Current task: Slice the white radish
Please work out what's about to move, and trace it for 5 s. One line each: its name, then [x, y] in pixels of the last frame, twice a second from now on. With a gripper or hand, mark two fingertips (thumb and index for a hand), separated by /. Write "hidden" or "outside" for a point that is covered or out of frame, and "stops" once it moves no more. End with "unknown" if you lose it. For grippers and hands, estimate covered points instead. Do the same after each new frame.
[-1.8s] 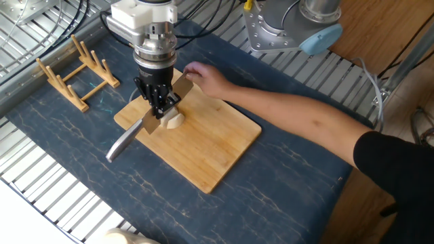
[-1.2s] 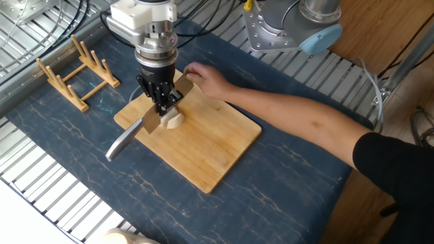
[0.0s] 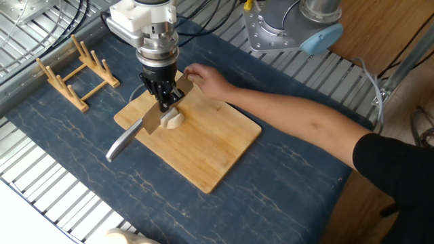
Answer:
human hand: [188, 77]/[184, 72] [189, 79]/[186, 73] [189, 81]/[187, 74] [190, 83]/[188, 76] [191, 85]/[189, 78] [191, 86]/[189, 78] [191, 87]/[190, 79] [189, 87]/[188, 80] [188, 88]/[187, 80] [186, 88]/[185, 81] [185, 84]/[185, 78]
gripper: [165, 109]/[165, 109] [165, 109]/[164, 109] [163, 111]/[163, 111] [162, 114]/[161, 113] [160, 116]/[160, 116] [158, 118]/[158, 118] [158, 120]/[158, 120] [163, 121]/[163, 121] [163, 120]/[163, 120] [162, 116]/[162, 116] [163, 114]/[163, 114]

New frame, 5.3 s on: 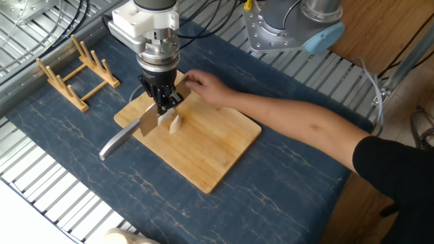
steel cleaver: [149, 117] [149, 115] [147, 113] [145, 111] [142, 109] [142, 108] [141, 106] [141, 105] [141, 107] stops
flat white radish slice: [166, 117] [166, 114] [164, 112] [162, 109] [160, 106] [160, 105] [160, 104] [160, 103] [159, 105] stops
human hand: [186, 83]/[184, 76] [186, 80]/[184, 74] [187, 79]/[183, 72] [191, 78]/[185, 72] [202, 89]/[193, 74] [227, 129]/[219, 125] [258, 179]/[251, 188] [281, 219]/[276, 239] [273, 221]/[270, 240] stops
gripper: [163, 112]/[163, 112] [163, 110]/[162, 110] [160, 107]/[160, 107] [158, 105]/[158, 105] [156, 102]/[156, 102] [156, 100]/[156, 100] [156, 97]/[156, 97] [156, 100]/[156, 100] [155, 102]/[155, 102] stops

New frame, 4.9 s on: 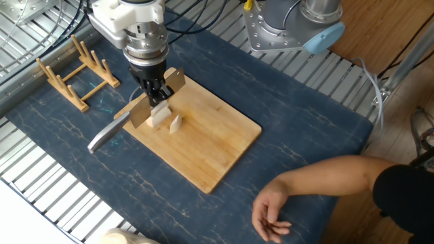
flat white radish slice: [159, 108] [159, 108] [159, 108] [159, 108] [159, 108] [160, 107] [163, 125] [163, 128] stops
human hand: [271, 222]/[267, 241] [272, 223]/[267, 241] [272, 223]/[268, 242] [273, 224]/[269, 242] [248, 204]/[241, 208] [184, 107]/[174, 99] [208, 132]/[202, 122] [225, 163]/[222, 157] [247, 207]/[244, 208] [252, 216]/[249, 218] [251, 215]/[248, 217]

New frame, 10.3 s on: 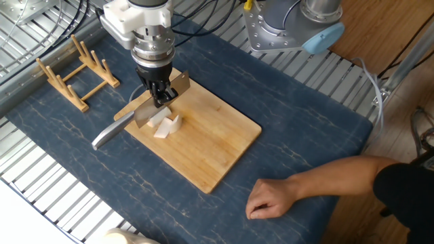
steel cleaver: [144, 109] [144, 110] [144, 111] [144, 112] [144, 113] [144, 113] [144, 114] [143, 118] [142, 122] [143, 121] [148, 120]
white radish chunk: [158, 115] [158, 115] [158, 115] [158, 115] [158, 115] [158, 115] [158, 115] [159, 119] [159, 125] stops
gripper: [159, 106]/[159, 106] [158, 108]/[158, 108] [158, 110]/[158, 110] [158, 112]/[158, 112] [158, 114]/[158, 114] [158, 115]/[157, 115] [157, 117]/[157, 117] [157, 119]/[157, 119] [158, 121]/[158, 121] [159, 118]/[159, 118] [164, 118]/[163, 118]

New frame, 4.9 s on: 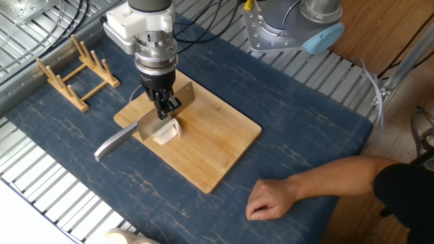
steel cleaver: [148, 121] [150, 116] [151, 110] [148, 110] [145, 110] [143, 111] stops
gripper: [163, 117]/[163, 117] [164, 114]/[164, 114] [165, 107]/[165, 107] [161, 103]/[161, 102] [159, 104]/[159, 104] [158, 107]/[158, 107] stops

